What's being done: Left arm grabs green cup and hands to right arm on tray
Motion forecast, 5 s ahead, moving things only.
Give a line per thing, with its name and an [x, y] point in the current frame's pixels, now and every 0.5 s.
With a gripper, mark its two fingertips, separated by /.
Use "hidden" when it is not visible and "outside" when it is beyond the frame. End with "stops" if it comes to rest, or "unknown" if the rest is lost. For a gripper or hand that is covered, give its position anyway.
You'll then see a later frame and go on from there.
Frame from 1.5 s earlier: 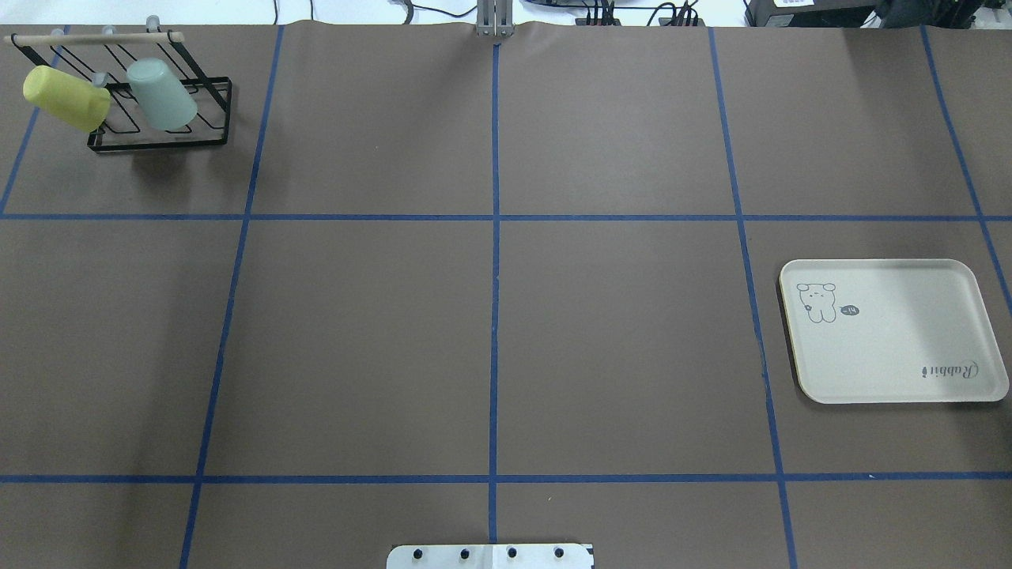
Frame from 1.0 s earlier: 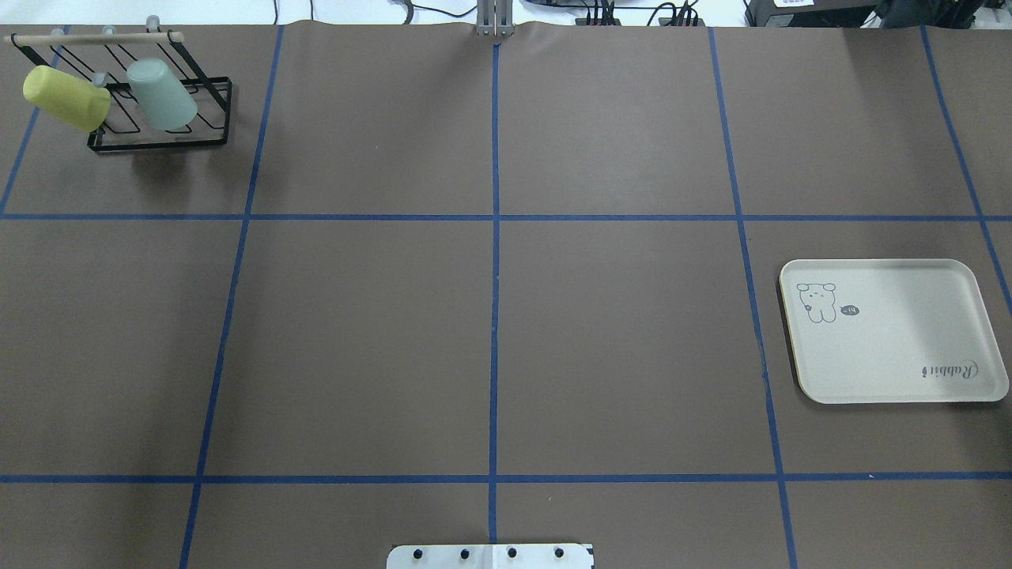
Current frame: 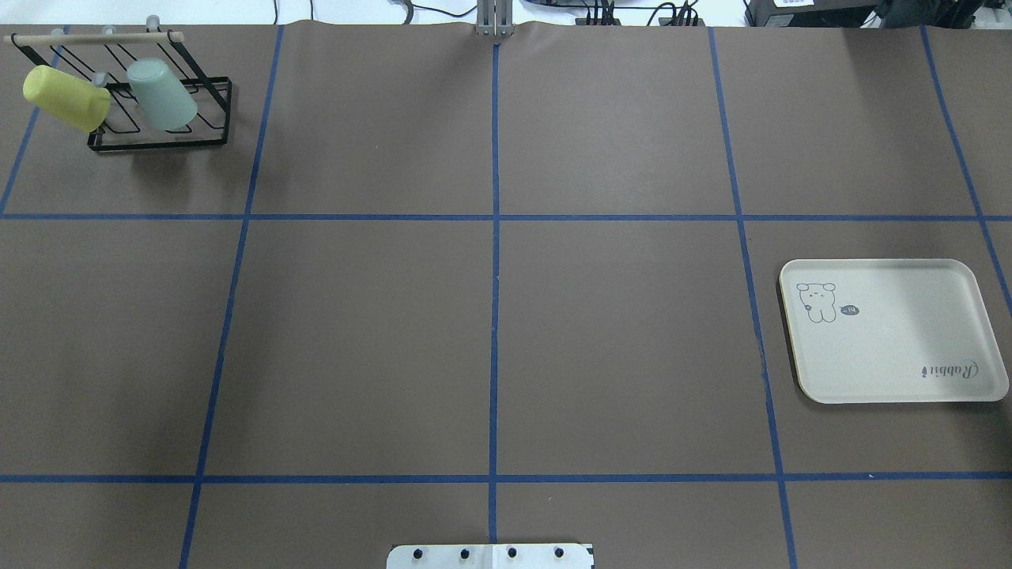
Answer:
pale green cup: [161, 93] [161, 93] [161, 93] [161, 93] [161, 93] [162, 94] [164, 96] [162, 93] [153, 74] [133, 48] [108, 20]
robot's left gripper: outside outside outside [64, 71]/[116, 85] [120, 58]/[175, 70] [133, 67]/[186, 80] [136, 76]/[189, 89] [141, 77]/[179, 87] [129, 53]/[168, 64] [83, 27]/[121, 35] [77, 2]/[114, 1]
robot's right gripper: outside [979, 149]/outside [860, 143]/[911, 118] [786, 153]/[838, 131] [774, 158]/[825, 135] [772, 159]/[823, 136] [768, 156]/[820, 133] [767, 154]/[819, 132] [766, 152]/[817, 130] [763, 149]/[815, 127] [708, 134]/[760, 122]

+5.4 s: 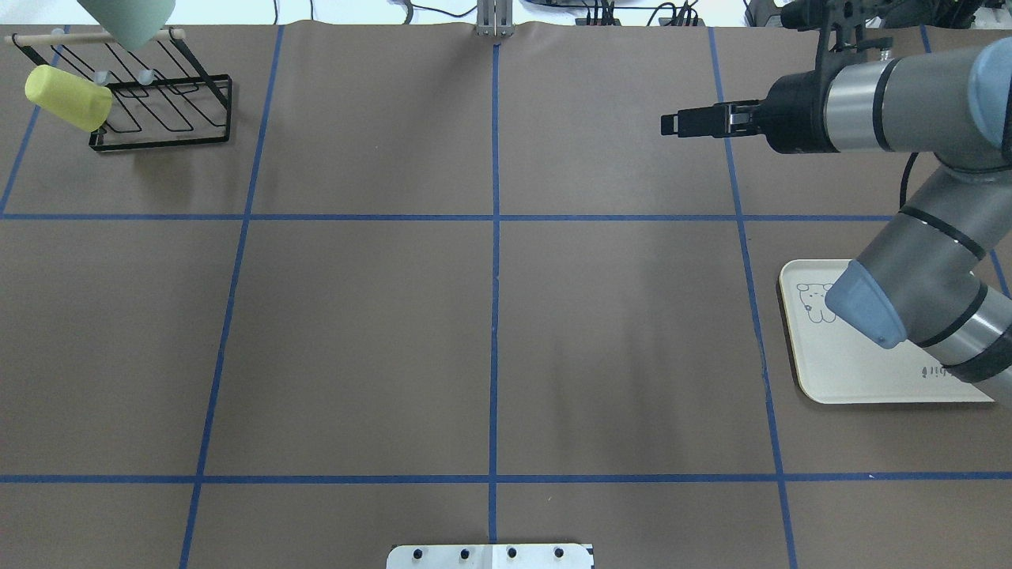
pale green cup: [123, 5] [209, 16] [293, 36] [365, 52] [397, 51] [429, 51] [435, 53] [443, 65] [448, 72] stops
robot's left gripper: outside [188, 10]/outside [269, 31]/outside [349, 67]/[377, 11] [391, 64]/[419, 3] [407, 60]/outside [410, 61]/outside [420, 77]/[451, 17] [426, 86]/[457, 27] stops
robot's right gripper: [638, 119]/[685, 120] [576, 98]/[603, 121] [580, 80]/[568, 118] [613, 64]/[567, 107] [592, 47]/[551, 90] [550, 40]/[522, 87] [531, 36]/[507, 84] [514, 34]/[498, 75] [501, 38]/[491, 73] [489, 34]/[485, 69] [485, 40]/[483, 64]

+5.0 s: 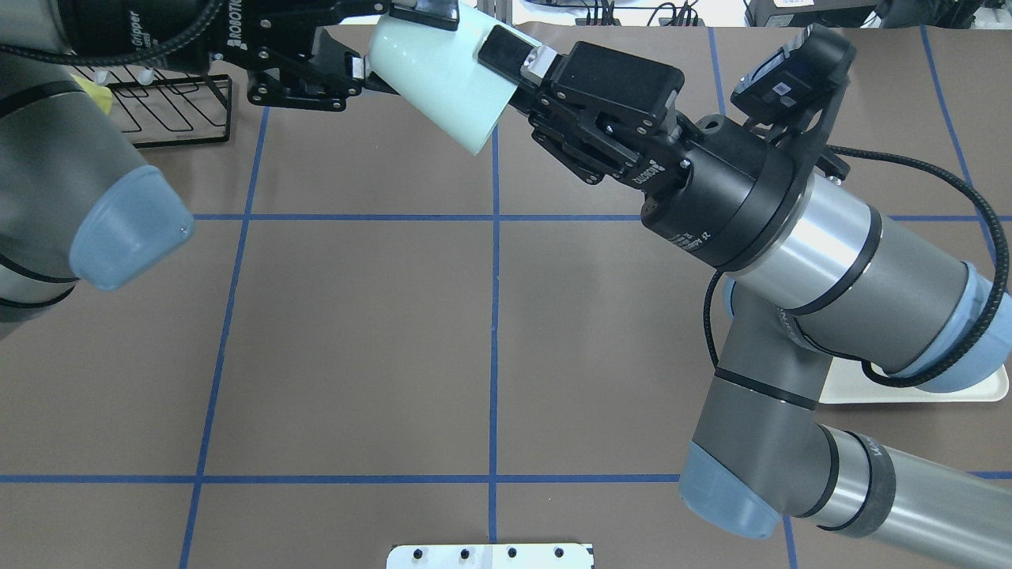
pale green cup: [454, 74] [469, 74] [485, 87] [499, 99] [541, 105] [668, 100] [762, 136] [856, 171] [922, 202] [943, 217] [938, 240]
robot's left gripper: [429, 85]/[462, 25] [434, 81]/[468, 19] [423, 79]/[470, 5] [420, 79]/[468, 5] [417, 82]/[465, 14] [382, 101]/[433, 58] [266, 102]/[321, 89] [102, 109]/[158, 122] outside/[2, 180] outside outside
robot's right gripper: [485, 40]/[483, 65] [484, 45]/[483, 56] [494, 52]/[493, 54] [510, 83]/[510, 84] [541, 95]/[542, 96] [650, 87]/[652, 88] [744, 125]/[746, 125] [833, 169]/[835, 169] [891, 212]/[893, 211] [917, 231]/[919, 231] [936, 258]/[937, 257]

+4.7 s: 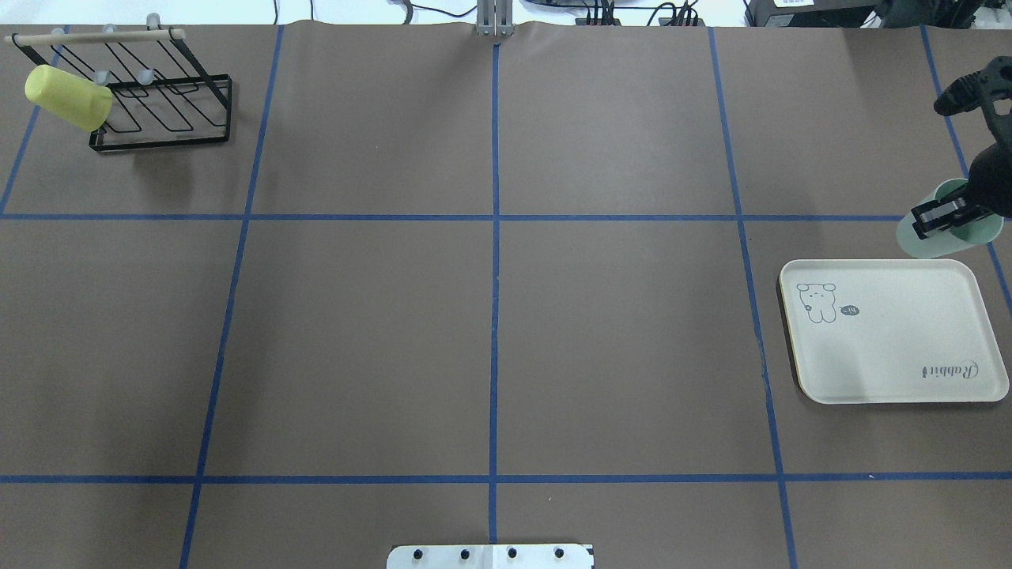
pale green cup: [949, 221] [930, 254] [911, 287] [900, 304] stops
robot's right gripper: [925, 242]/[927, 241] [927, 265]/[929, 265] [892, 296]/[893, 296] [868, 311]/[886, 306] [856, 281]/[912, 267] [955, 225]/outside outside outside outside stops

